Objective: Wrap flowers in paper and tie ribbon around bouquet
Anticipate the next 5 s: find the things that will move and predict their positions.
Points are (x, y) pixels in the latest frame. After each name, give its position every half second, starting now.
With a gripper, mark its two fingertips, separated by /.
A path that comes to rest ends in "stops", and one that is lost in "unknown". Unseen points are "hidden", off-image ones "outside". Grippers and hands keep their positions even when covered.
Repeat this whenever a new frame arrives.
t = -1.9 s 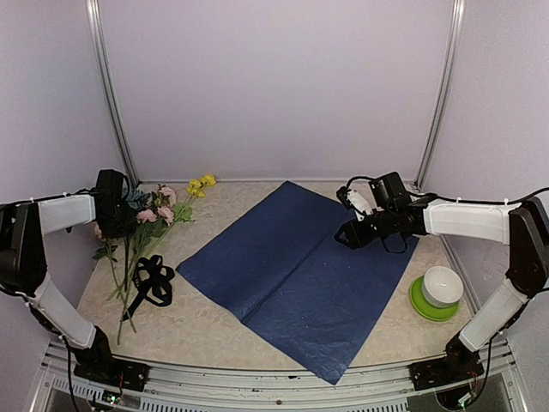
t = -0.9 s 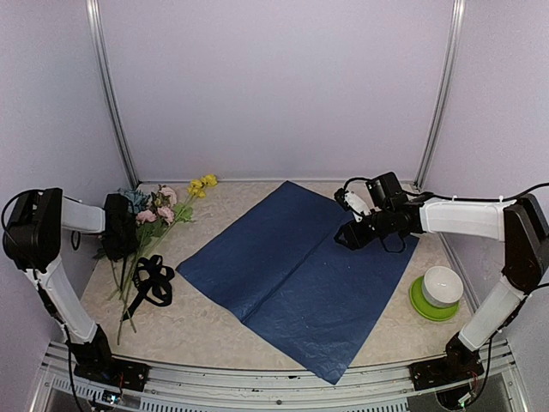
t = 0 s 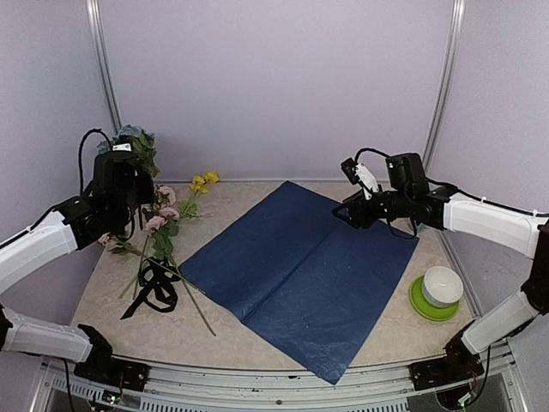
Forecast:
blue flower bunch: (134, 160) (263, 154) (274, 202) (272, 216) (277, 218) (278, 219) (271, 200) (272, 140) (278, 102) (289, 145) (303, 196)
robot's left gripper: (138, 177)/(138, 177) (236, 174)/(236, 174) (256, 174)/(256, 174) (228, 219)/(251, 224) (241, 228)/(256, 233) (244, 229)/(258, 236) (253, 235)/(253, 235) (256, 157)/(257, 157) (284, 159)/(284, 159) (258, 177)/(283, 175) (168, 216)/(194, 205)
robot's right gripper: (333, 212)/(344, 204) (293, 182)/(296, 171) (287, 167)/(290, 172) (306, 196)/(324, 197) (308, 212)/(327, 211) (308, 215)/(327, 213) (309, 216)/(327, 214) (302, 187)/(313, 177) (274, 190)/(275, 184) (300, 192)/(300, 192) (313, 247)/(314, 248)

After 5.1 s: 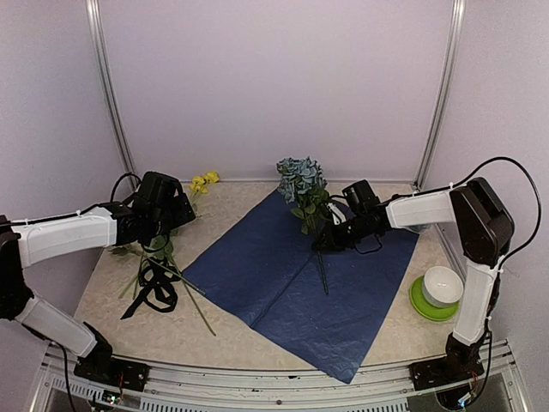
blue flower bunch: (305, 199) (305, 211) stops
peach rose stem: (136, 253) (136, 253) (136, 253) (137, 247) (134, 188) (228, 152) (255, 135) (278, 164) (287, 198) (280, 225) (276, 235)
robot's left gripper: (163, 218)/(188, 206) (121, 240)/(142, 220) (120, 252)/(136, 231) (134, 239)/(134, 238) (128, 175)/(129, 175) (233, 153)/(234, 153) (267, 152)/(268, 152) (230, 158)/(264, 149) (158, 207)/(190, 195) (141, 241)/(159, 233) (138, 248)/(152, 242)
robot's right gripper: (313, 248)/(314, 248) (314, 242)/(323, 242) (316, 231)/(325, 230) (316, 232)/(324, 232) (315, 224)/(323, 223) (269, 204)/(273, 189) (257, 214)/(258, 204) (274, 207)/(274, 207) (291, 238)/(291, 238) (298, 238)/(303, 237) (296, 227)/(302, 225)

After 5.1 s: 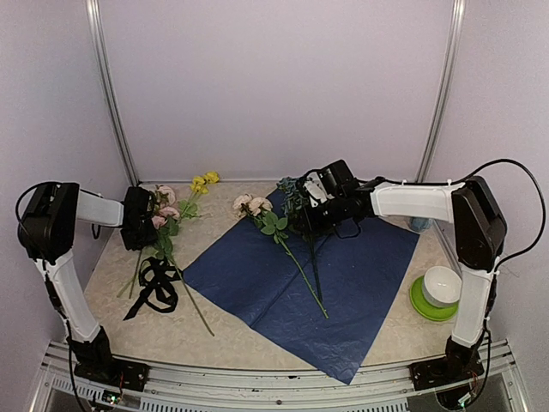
pink rose stem: (151, 223) (125, 209) (177, 130) (255, 105) (295, 117) (307, 145) (318, 181) (329, 217) (335, 234) stops
pink rose stem with green bud: (172, 249) (172, 249) (172, 249) (172, 249) (172, 249) (172, 249) (172, 249) (172, 249) (164, 243) (164, 191) (201, 142)
robot's left gripper: (141, 244)/(148, 241) (129, 223)/(130, 223) (172, 170)/(173, 170) (272, 177)/(272, 178) (267, 171)/(287, 183) (190, 182)/(223, 177) (146, 219)/(167, 211) (150, 236)/(172, 225) (161, 230)/(161, 229) (154, 146)/(155, 146) (209, 125)/(210, 125)
robot's right gripper: (295, 227)/(302, 225) (295, 226)/(301, 225) (293, 200)/(300, 195) (271, 173)/(270, 154) (274, 161)/(274, 160) (328, 204)/(329, 204) (331, 231)/(338, 232) (333, 222)/(342, 223) (335, 221)/(343, 222) (335, 200)/(343, 199) (245, 202)/(251, 183)

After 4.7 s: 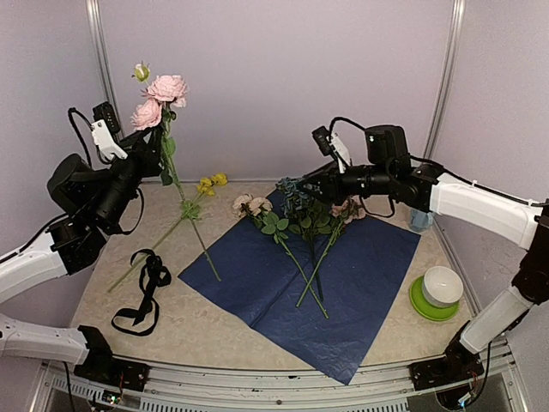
pink rose stem with green bud: (170, 148) (231, 137) (264, 170) (297, 203) (318, 224) stops
yellow flower stem: (182, 218) (182, 218) (182, 218) (182, 218) (182, 218) (182, 218) (172, 204) (176, 136) (229, 116) (242, 128) (248, 125)
black ribbon: (146, 292) (146, 292) (146, 292) (146, 292) (146, 292) (155, 294) (172, 297) stops
robot's left gripper: (159, 124)/(160, 124) (222, 119)/(223, 118) (193, 123)/(226, 111) (164, 223)/(190, 223) (164, 223)/(187, 227) (179, 218)/(190, 219) (175, 215)/(175, 215) (161, 127)/(162, 127) (232, 129)/(232, 129) (245, 139)/(246, 139) (247, 142)/(247, 142)
robot's right gripper: (298, 187)/(306, 180) (235, 207)/(240, 192) (289, 191)/(289, 191) (315, 229)/(320, 230) (318, 226)/(327, 226) (321, 218)/(330, 218) (325, 209)/(334, 208) (303, 198)/(310, 194) (244, 204)/(250, 191) (245, 214)/(249, 202) (246, 203)/(246, 201)

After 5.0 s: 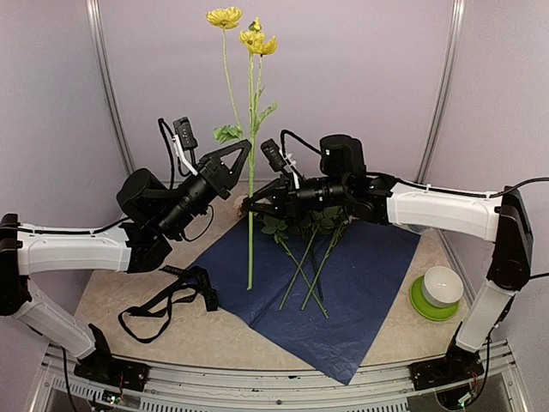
blue flower bunch: (303, 215) (303, 215) (303, 215) (303, 215) (303, 215) (303, 214) (302, 214) (291, 211) (282, 209) stops
peach rose stem: (276, 235) (276, 235) (276, 235) (276, 235) (276, 235) (276, 235) (276, 234) (266, 231) (256, 227) stops
pink rose stem: (338, 235) (338, 235) (338, 235) (338, 235) (338, 235) (338, 235) (337, 234) (328, 232) (319, 231) stops
pink rose stem with green bud: (317, 227) (317, 227) (317, 227) (317, 227) (317, 227) (317, 227) (317, 227) (306, 223) (297, 221) stops
yellow flower stem: (249, 124) (307, 184) (318, 214) (324, 223) (324, 223) (324, 223) (324, 223) (312, 221) (301, 220) stops
black ribbon: (172, 296) (172, 296) (172, 296) (172, 297) (152, 301) (136, 298) stops
blue wrapping paper: (307, 274) (307, 274) (307, 274) (307, 274) (307, 274) (307, 274) (305, 273) (293, 270) (283, 268) stops
robot's left gripper: (248, 144)/(248, 144) (228, 205)/(247, 202) (197, 271)/(213, 270) (215, 292)/(230, 294) (174, 283)/(189, 280) (153, 252)/(168, 247) (194, 274)/(214, 278) (172, 260)/(190, 261) (179, 239)/(209, 244) (188, 247)/(223, 257) (192, 243)/(227, 253)
robot's right gripper: (246, 204)/(246, 203) (306, 226)/(307, 226) (313, 242)/(320, 243) (322, 225)/(334, 224) (338, 238)/(351, 236) (353, 245)/(366, 242) (360, 280)/(372, 277) (330, 279)/(342, 275) (288, 320)/(298, 300) (294, 382)/(296, 359) (297, 354)/(297, 354)

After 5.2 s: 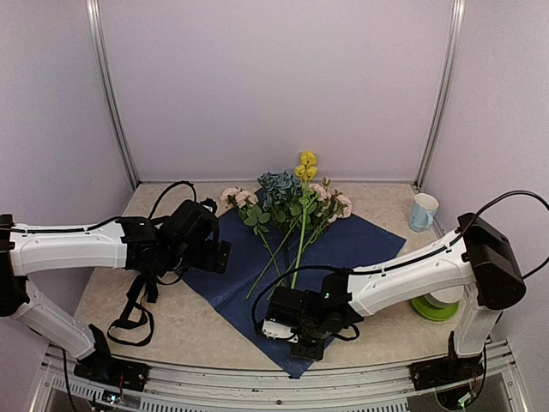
robot's left gripper: (192, 243)/(227, 253) (189, 239)/(225, 249) (189, 240)/(225, 250) (189, 241)/(225, 251) (190, 243)/(224, 254) (243, 291)/(260, 323) (255, 317)/(258, 354) (263, 337)/(263, 337) (259, 306)/(259, 306) (254, 299)/(254, 299) (254, 300)/(254, 300)
robot's right gripper: (298, 348)/(298, 348) (288, 376)/(289, 354) (294, 381)/(294, 362) (295, 373)/(295, 369) (294, 362)/(294, 362) (298, 334)/(298, 334) (296, 323)/(296, 323) (295, 325)/(295, 325) (297, 286)/(301, 280) (300, 290)/(301, 278) (301, 302)/(301, 299)

